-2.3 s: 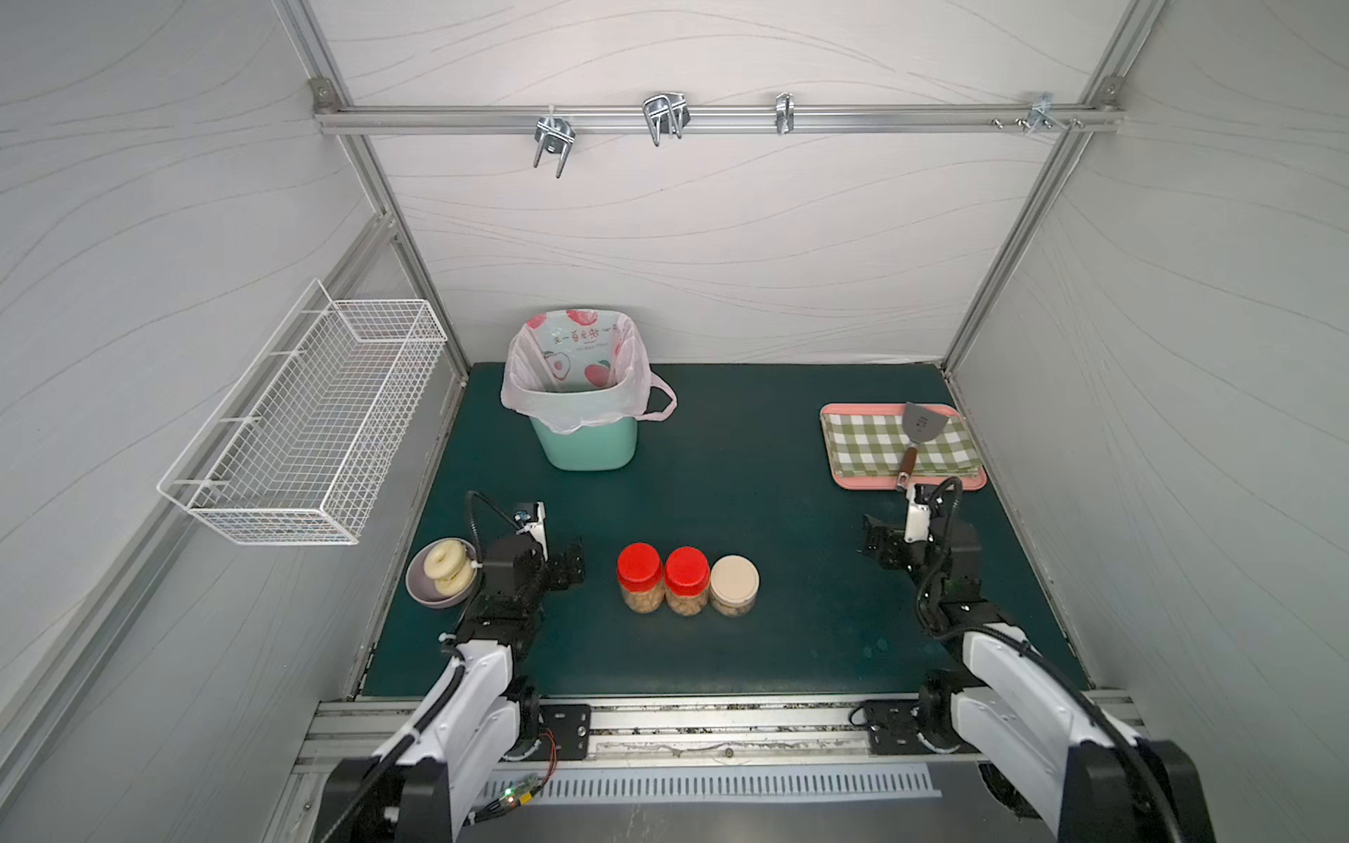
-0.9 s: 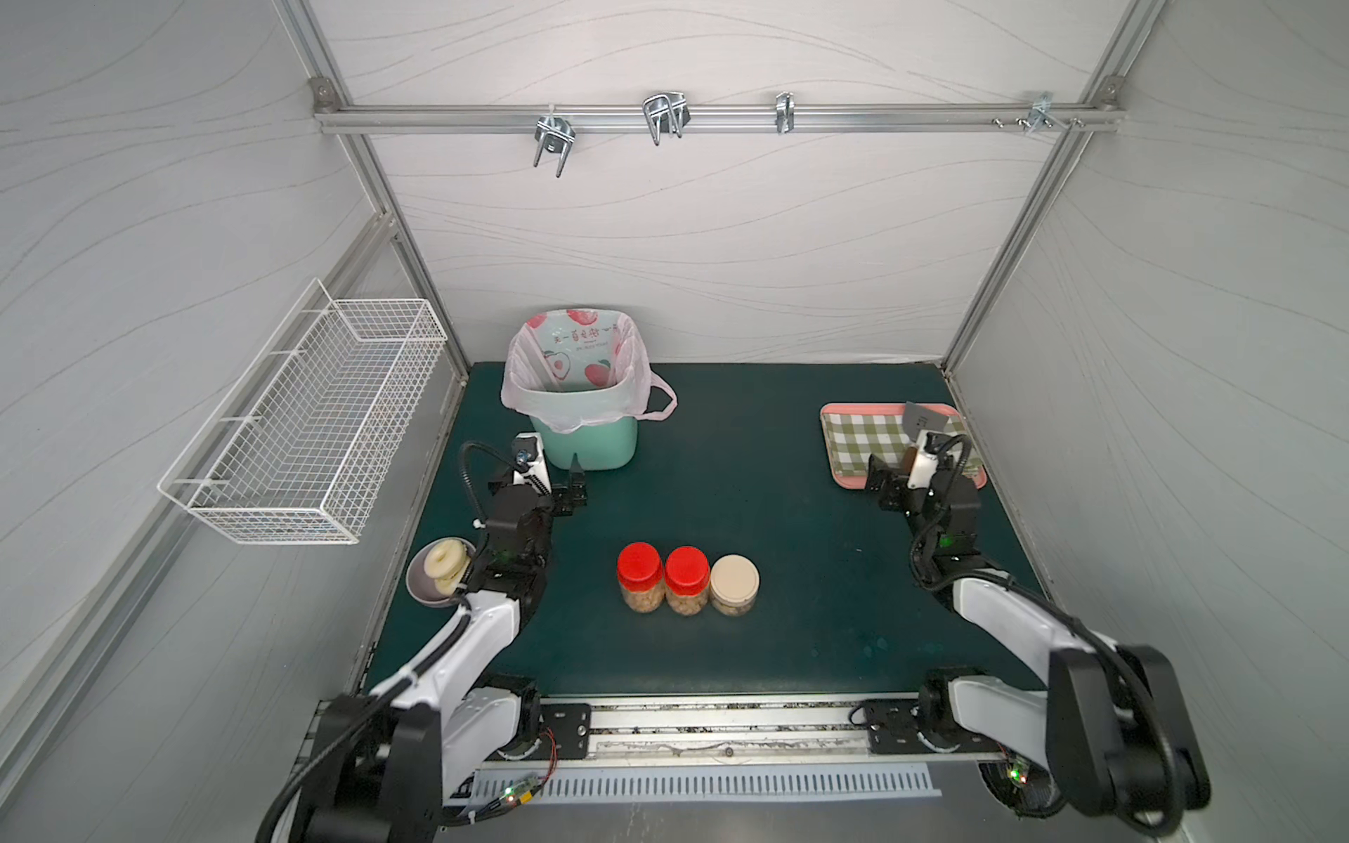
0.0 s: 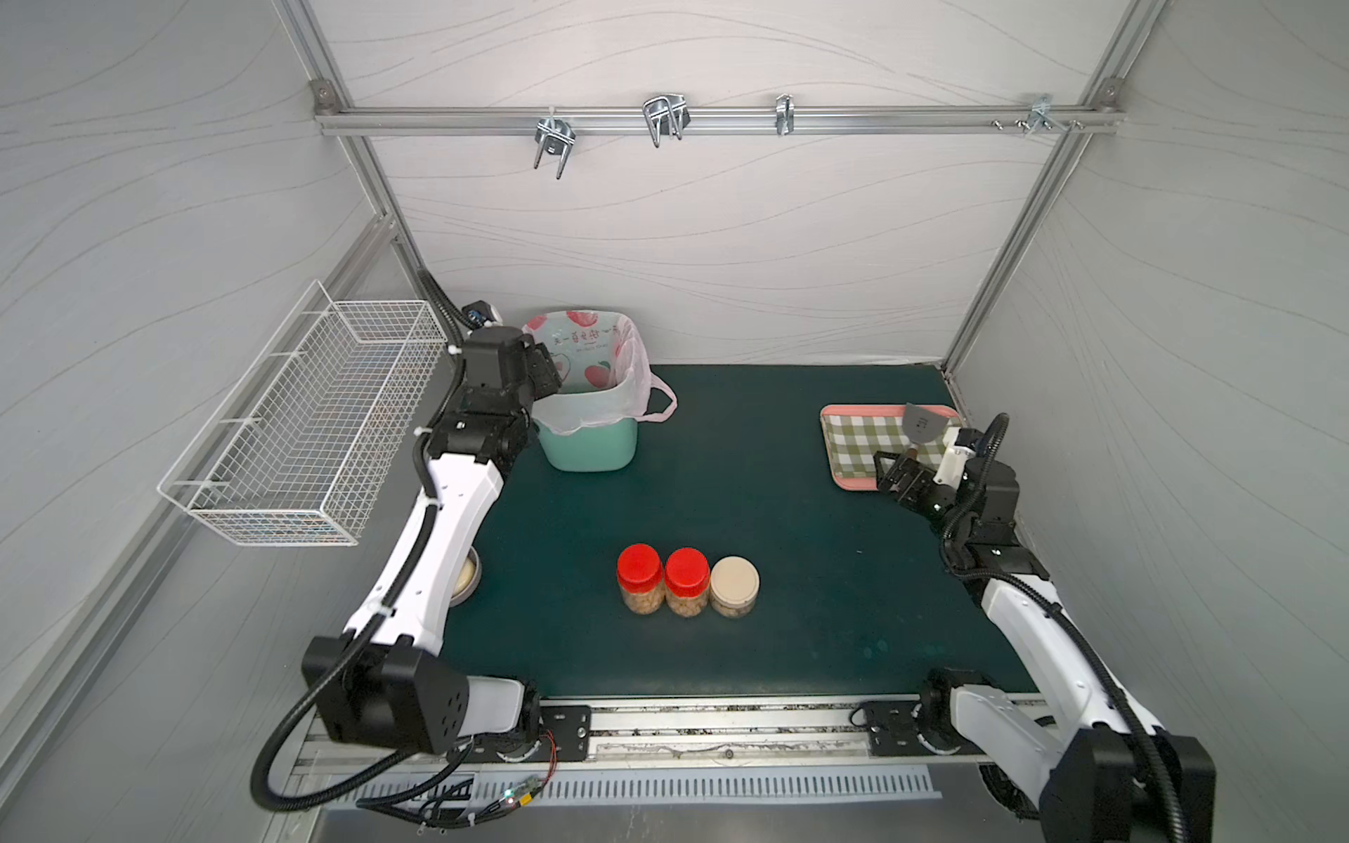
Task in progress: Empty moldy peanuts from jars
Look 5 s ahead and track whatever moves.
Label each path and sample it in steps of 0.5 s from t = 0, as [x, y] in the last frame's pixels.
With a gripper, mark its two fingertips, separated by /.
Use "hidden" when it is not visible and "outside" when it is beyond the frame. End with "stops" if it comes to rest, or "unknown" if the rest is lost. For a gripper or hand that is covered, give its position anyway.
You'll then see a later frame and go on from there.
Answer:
mint green bin with plastic liner: [582, 390] [582, 390] [582, 390] [586, 394] [618, 414] [662, 424] [685, 422] [695, 423] [702, 424] [713, 429] [718, 434]
left gripper: [537, 350]/[554, 375] [532, 363]/[553, 373] [530, 372]/[547, 376] [530, 380]/[544, 382] [562, 399]/[573, 401] [609, 410]/[619, 414] [641, 416]/[652, 420] [650, 419]/[660, 423] [654, 419]/[664, 424] [659, 419]/[671, 425] [666, 419]/[682, 431]

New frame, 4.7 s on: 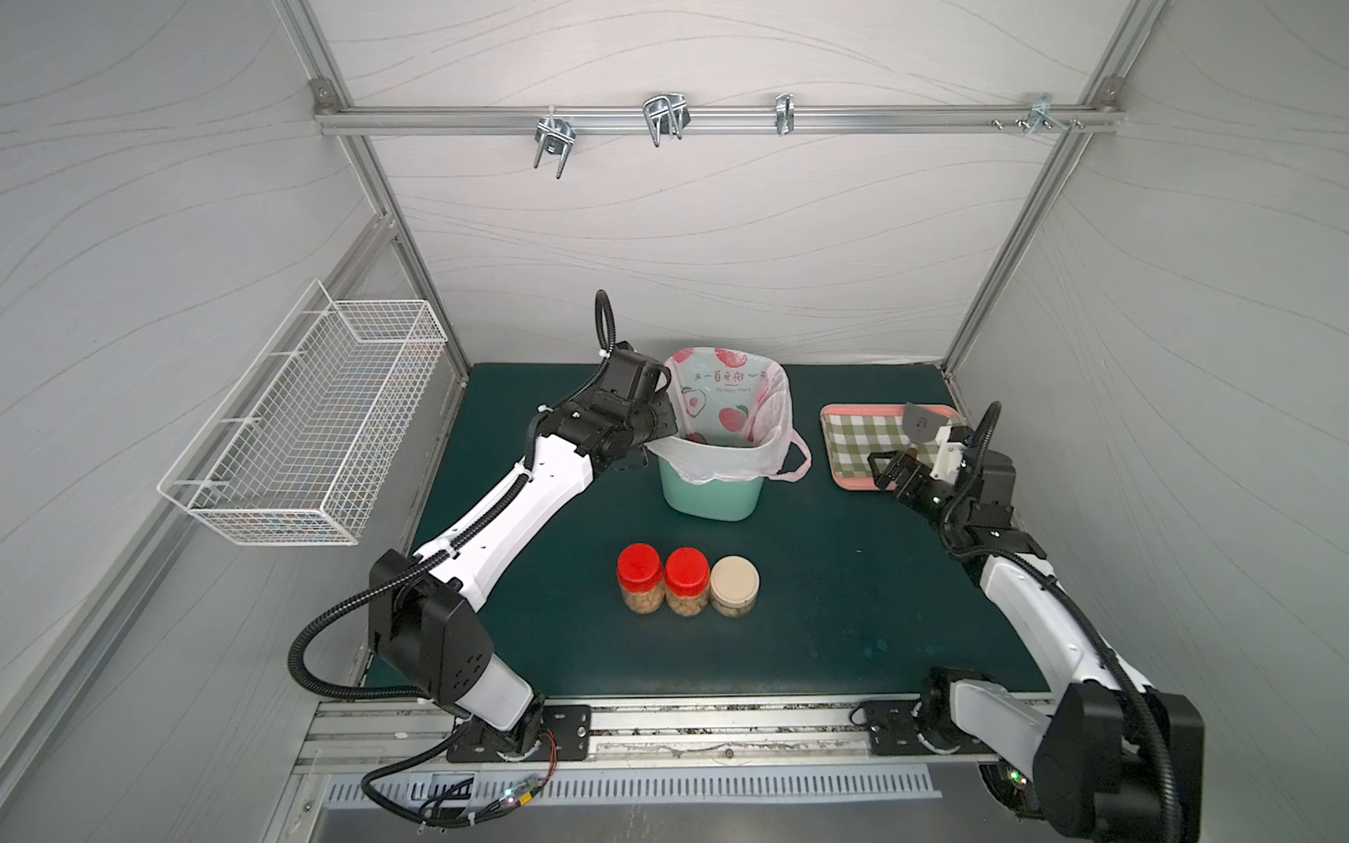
left gripper: [662, 419]/[674, 426] [669, 419]/[687, 434] [646, 447]/[664, 458] [622, 491]/[640, 486] [623, 506]/[642, 500] [618, 524]/[637, 517] [617, 533]/[635, 527] [617, 534]/[634, 527] [616, 534]/[633, 527] [621, 537]/[638, 531] [633, 536]/[654, 535]
right gripper: [871, 472]/[871, 453] [851, 463]/[844, 439] [811, 455]/[810, 430] [799, 455]/[801, 432] [822, 466]/[820, 441] [796, 534]/[795, 508] [755, 597]/[751, 566] [731, 617]/[725, 579] [723, 614]/[720, 575] [725, 611]/[723, 573] [735, 601]/[732, 563]

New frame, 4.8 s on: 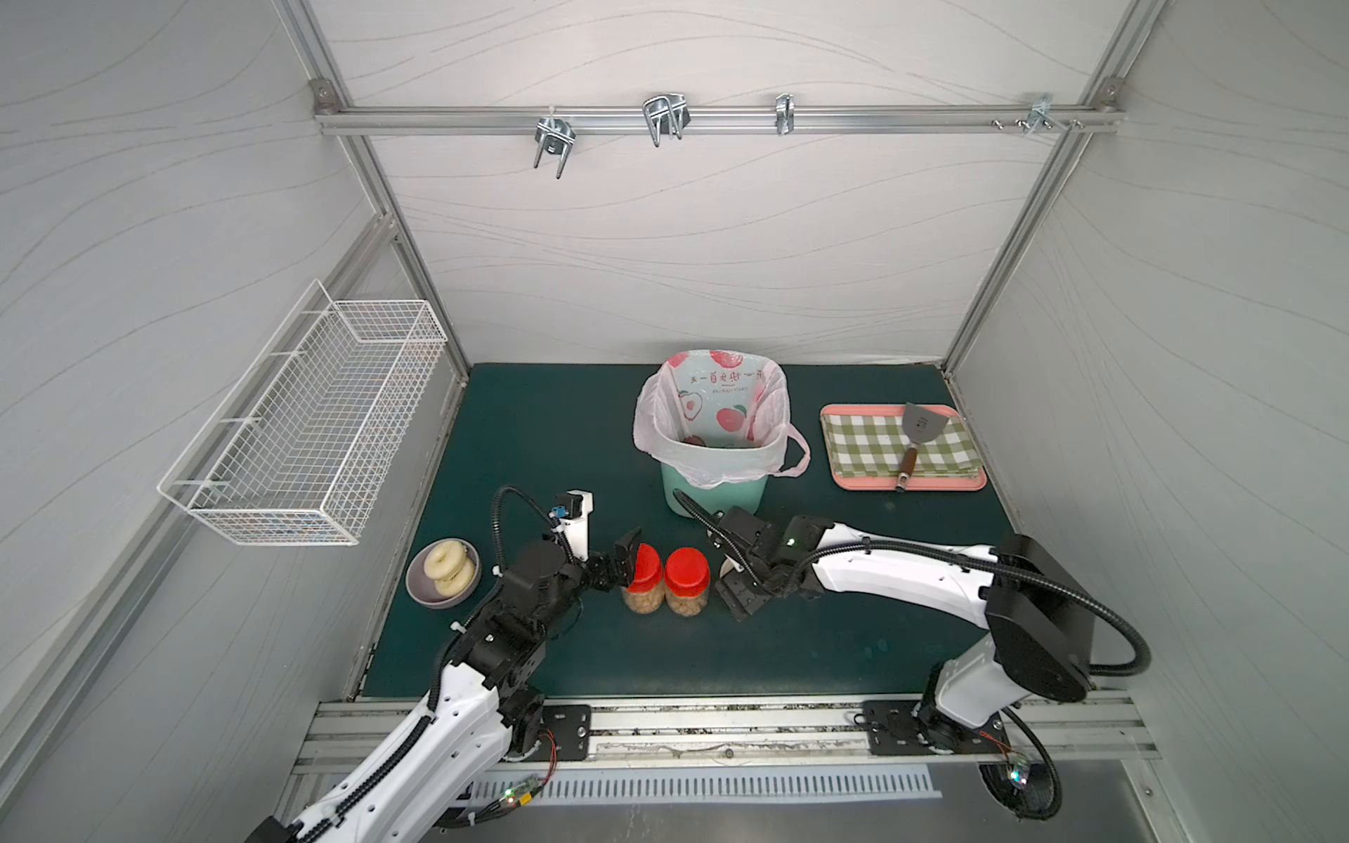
clear peanut jar: [738, 588] [757, 565] [763, 542] [745, 546] [728, 552] [720, 560] [717, 563] [708, 536] [698, 509] [693, 501] [689, 495]
beige jar lid: [740, 575] [762, 549] [769, 525] [751, 527] [732, 531] [723, 539] [719, 542] [709, 517] [698, 491] [693, 482] [689, 474]
left gripper: [624, 537]/[641, 531] [646, 535]/[674, 541] [670, 544]/[704, 556] [690, 550]/[722, 572] [707, 554]/[738, 585] [708, 555]/[742, 588] [708, 558]/[741, 590] [692, 536]/[731, 562] [675, 514]/[721, 534] [670, 508]/[716, 525] [666, 504]/[713, 518]
right gripper: [727, 611]/[725, 573] [746, 585]/[743, 547] [752, 558]/[748, 521] [734, 561]/[731, 523] [716, 566]/[714, 527] [709, 574]/[706, 534] [706, 580]/[700, 536] [708, 557]/[715, 509] [705, 532]/[726, 483] [693, 523]/[714, 478] [681, 513]/[704, 473]

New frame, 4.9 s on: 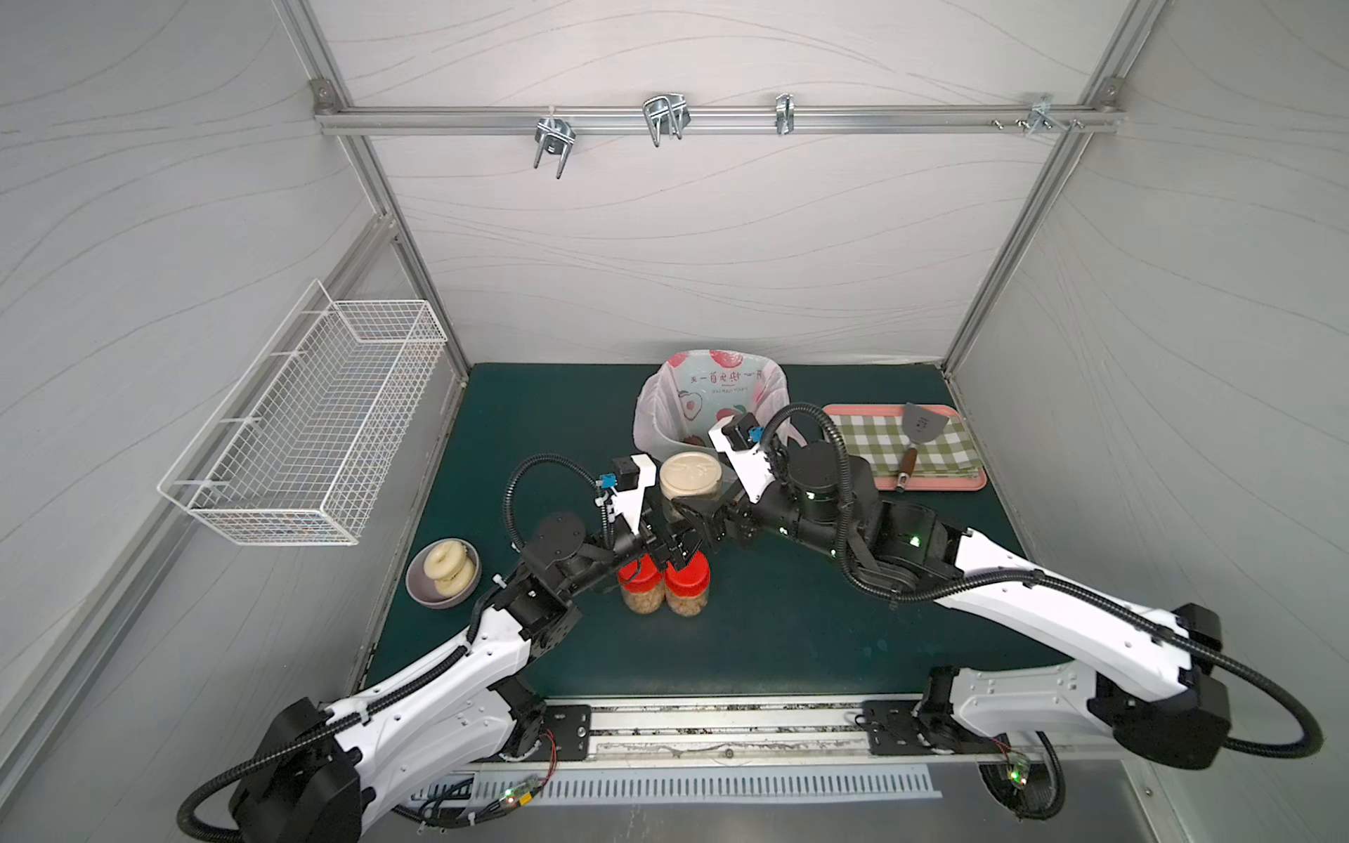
clear peanut jar: [689, 495] [691, 495] [696, 498] [704, 505] stops
beige jar lid: [689, 474] [691, 476] [696, 480] [705, 487] stops
left gripper: [666, 504]/[712, 518] [667, 504]/[714, 518] [674, 505]/[720, 522] [686, 510]/[732, 531] [692, 514]/[736, 540] stops
right gripper: [683, 516]/[704, 474] [672, 502]/[701, 466] [676, 494]/[707, 460] [696, 498]/[715, 458] [703, 509]/[716, 464] [697, 521]/[723, 475] [686, 515]/[722, 476] [693, 522]/[728, 476] [723, 521]/[754, 474] [733, 529]/[758, 481] [720, 526]/[745, 479]

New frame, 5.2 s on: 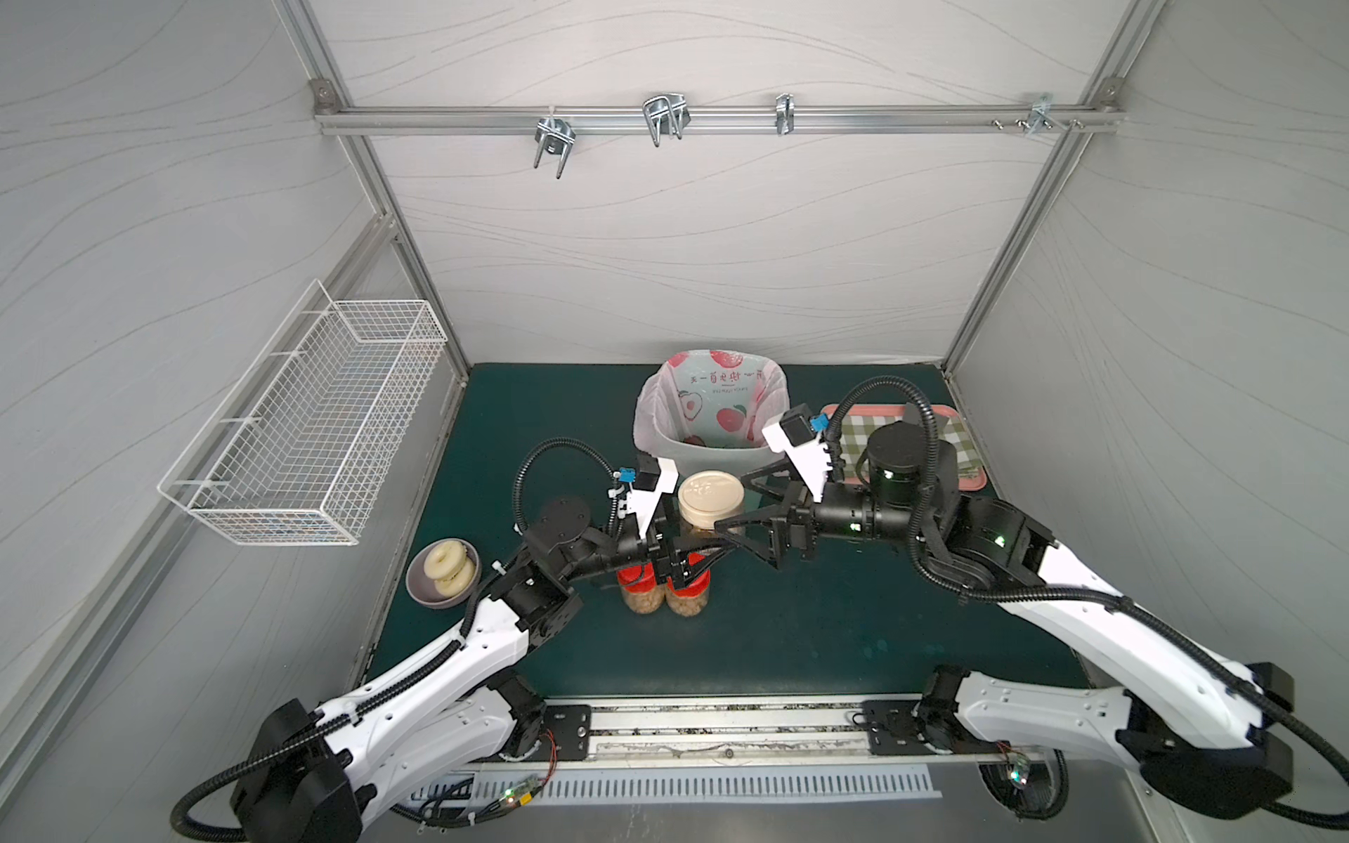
beige jar lid: [710, 495] [717, 503] [721, 506] [721, 506] [721, 504] [736, 494] [808, 475] [835, 518] [822, 536] [815, 545] [812, 542]
right gripper: [715, 525]/[740, 478] [702, 523]/[729, 478] [691, 523]/[723, 481] [691, 523]/[723, 481] [693, 521]/[723, 479] [704, 507]/[736, 468] [772, 480]/[806, 472] [805, 518]/[833, 512] [800, 536]/[824, 528] [796, 546]/[820, 534] [791, 545]/[820, 532]

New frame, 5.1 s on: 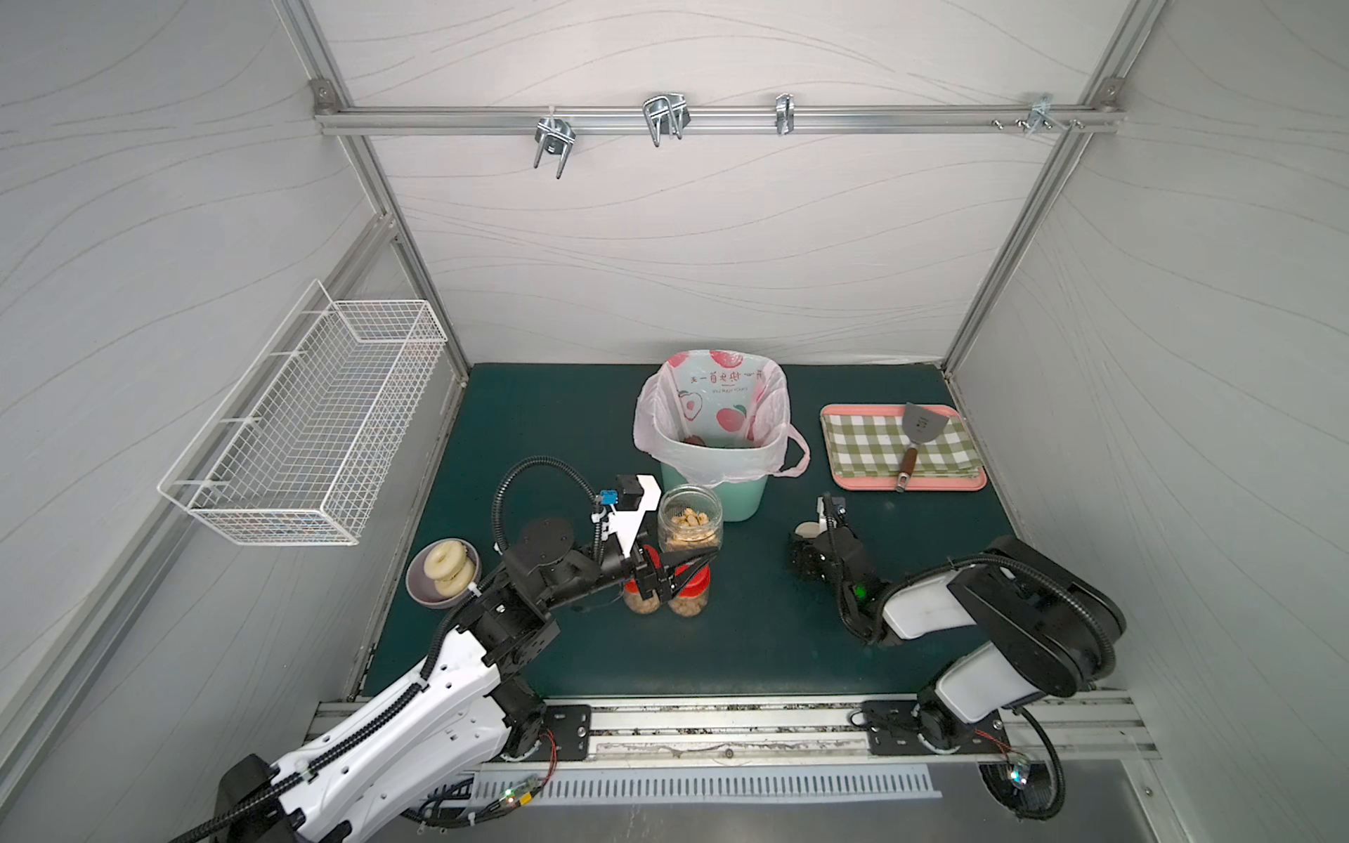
clear peanut jar: [689, 523] [688, 523] [685, 523] [687, 523] [698, 524] [699, 524] [698, 523] [698, 523] [702, 521] [723, 510] [744, 499]
right gripper: [790, 544]/[820, 531] [787, 538]/[822, 527] [787, 513]/[818, 514] [770, 504]/[804, 495] [741, 519]/[766, 495] [714, 520]/[737, 499] [701, 514]/[723, 502] [704, 512]/[723, 508] [708, 510]/[727, 506] [730, 499]/[748, 497] [752, 489]/[769, 488]

